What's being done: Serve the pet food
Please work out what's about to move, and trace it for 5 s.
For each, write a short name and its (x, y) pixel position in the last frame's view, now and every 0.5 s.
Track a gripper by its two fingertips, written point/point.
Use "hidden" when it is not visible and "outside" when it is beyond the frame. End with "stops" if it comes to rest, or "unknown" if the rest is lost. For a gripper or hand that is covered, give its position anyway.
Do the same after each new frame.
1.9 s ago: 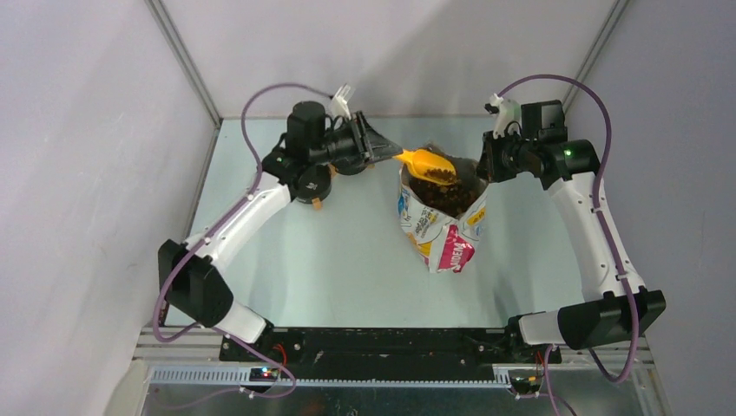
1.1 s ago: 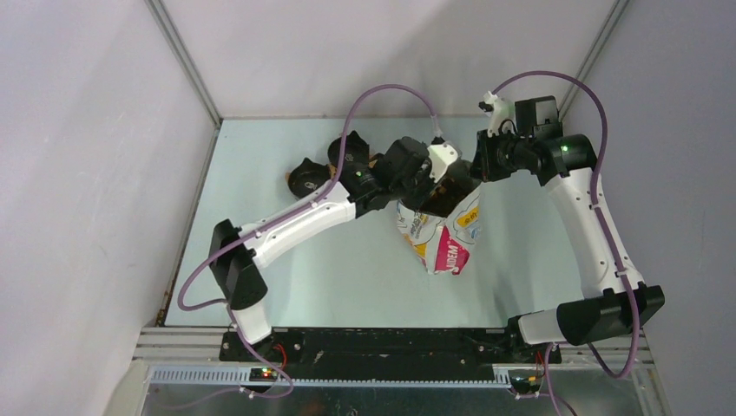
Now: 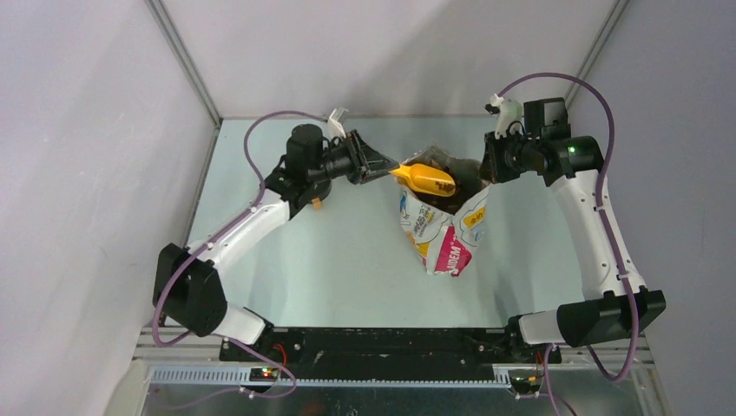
yellow plastic scoop: (422, 178) (426, 172) (426, 189) (430, 193) (435, 193) (436, 181) (430, 185) (431, 176) (415, 173) (407, 178) (409, 180)
robot's left gripper: (396, 168)/(399, 165) (393, 171)/(394, 168) (411, 166)/(417, 169) (425, 196)/(430, 202) (423, 186)/(428, 186) (414, 169)/(417, 166) (399, 178)/(400, 174) (400, 169)/(400, 164) (387, 157)/(390, 154) (380, 164)/(384, 163) (383, 168)/(387, 167)

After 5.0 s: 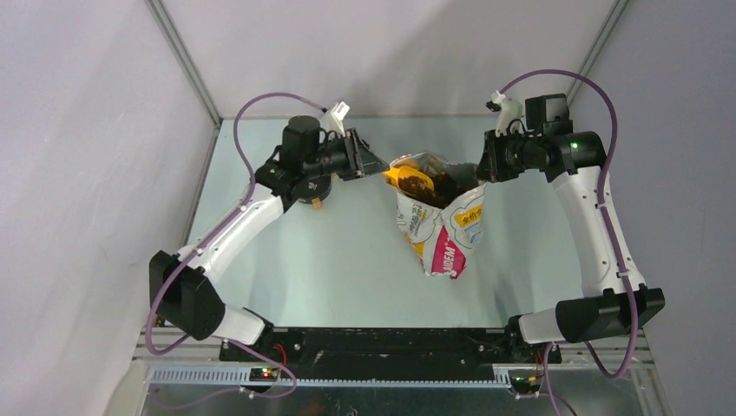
yellow plastic scoop: (408, 180) (421, 171) (429, 167) (387, 146) (338, 135) (316, 138) (328, 145) (332, 136) (349, 99) hidden hidden
robot's left gripper: (383, 167)/(387, 166) (387, 164)/(387, 159) (397, 159)/(396, 155) (362, 137)/(361, 133) (303, 134)/(302, 130) (290, 135)/(292, 131) (311, 136)/(315, 133) (323, 126)/(328, 127) (327, 97)/(333, 100) (417, 151)/(421, 157) (441, 174)/(445, 179)
robot's right gripper: (476, 175)/(476, 175) (476, 176)/(476, 176) (472, 170)/(483, 167) (510, 142)/(535, 135) (521, 184)/(551, 176) (527, 187)/(558, 180) (529, 187)/(560, 181) (529, 187)/(560, 182) (523, 189)/(552, 184) (522, 203)/(552, 199) (518, 221)/(548, 217)

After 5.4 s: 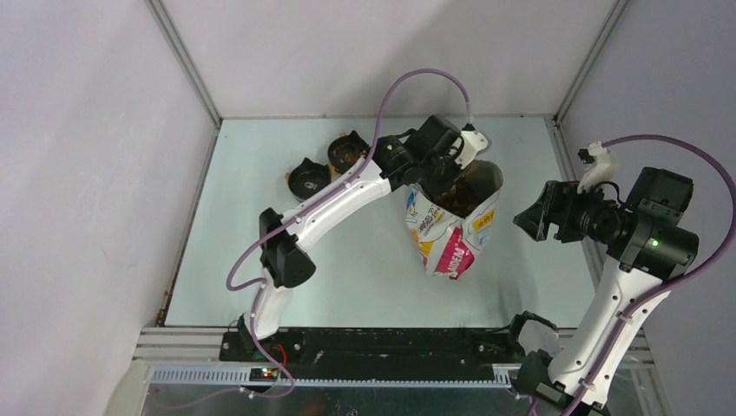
yellow plastic scoop: hidden hidden (455, 184) (448, 175) (442, 169) (439, 158) (439, 150) (437, 191) (443, 191) (453, 177) (456, 170)
robot's left gripper: (445, 183)/(449, 189) (437, 182)/(442, 184) (440, 167)/(445, 165) (421, 155)/(424, 152) (409, 155)/(410, 151) (410, 144)/(410, 140) (415, 128)/(419, 128) (432, 185)/(436, 191) (441, 189)/(445, 192) (438, 173)/(441, 170) (425, 152)/(426, 149)
robot's right gripper: (517, 217)/(545, 214) (520, 214)/(548, 214) (530, 209)/(557, 212) (534, 207)/(562, 210) (537, 209)/(566, 213) (536, 210)/(566, 214) (536, 211)/(566, 214) (532, 214)/(561, 216) stops

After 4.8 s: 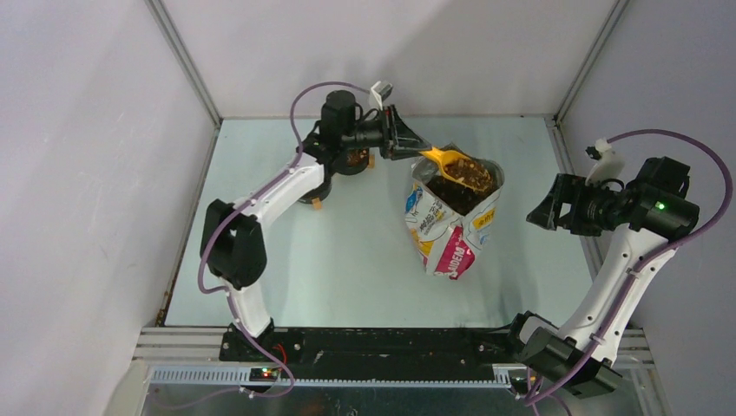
yellow plastic scoop: (460, 168) (450, 171) (443, 170) (447, 167) (452, 164) (416, 134) (360, 128) (305, 139) (289, 169) (283, 184) (285, 180)
robot's left gripper: (430, 151)/(432, 148) (420, 157)/(422, 153) (415, 159)/(417, 156) (417, 154)/(417, 150) (422, 159)/(421, 154) (381, 129)/(379, 124) (313, 120)/(311, 116) (274, 144)/(272, 140) (261, 173)/(260, 169) (258, 185)/(259, 181) (268, 176)/(272, 173)

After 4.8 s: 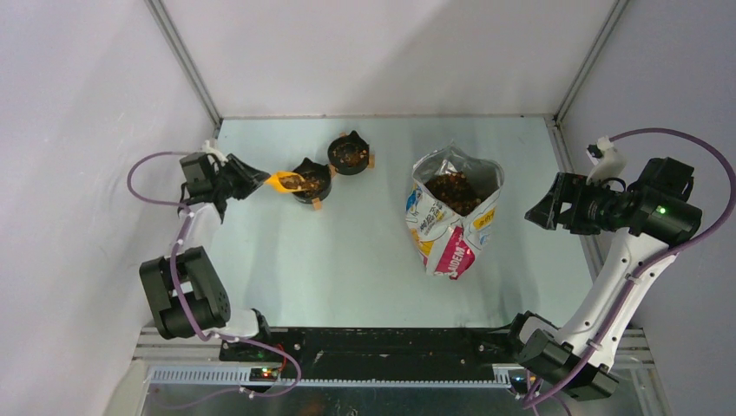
yellow plastic scoop: (286, 182) (284, 178) (276, 170) (340, 129) (398, 153) (443, 185) hidden hidden (456, 193) (457, 181) (451, 172)
robot's left gripper: (264, 179)/(267, 176) (270, 172)/(275, 170) (265, 163)/(271, 162) (312, 121)/(318, 124) (422, 140)/(426, 147) (440, 177)/(444, 182) (448, 186)/(453, 191) (449, 191)/(454, 195) (451, 183)/(455, 183) (442, 158)/(445, 157) (423, 148)/(426, 145)

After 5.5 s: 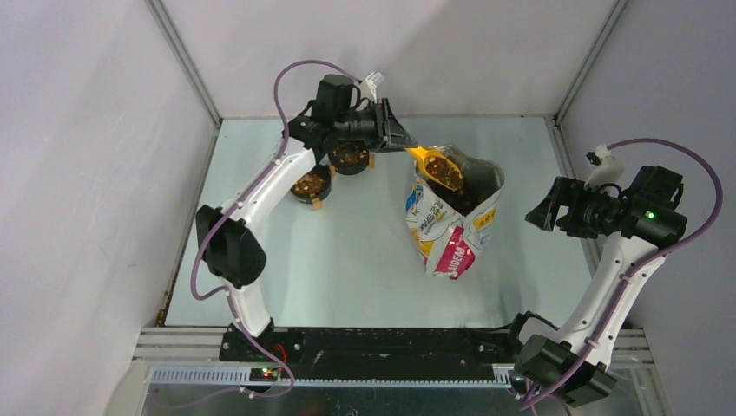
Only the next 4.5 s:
yellow plastic scoop: (437, 167) (443, 161) (441, 158) (407, 128) (351, 113) (328, 126) (318, 140) (321, 142) (329, 142) (323, 123)
robot's left gripper: (412, 146)/(416, 144) (411, 147)/(412, 142) (407, 152)/(406, 147) (380, 127)/(379, 122) (317, 109)/(315, 104) (301, 132)/(300, 127) (296, 135)/(298, 130) (303, 133)/(306, 130) (314, 128)/(319, 127) (315, 112)/(321, 114)

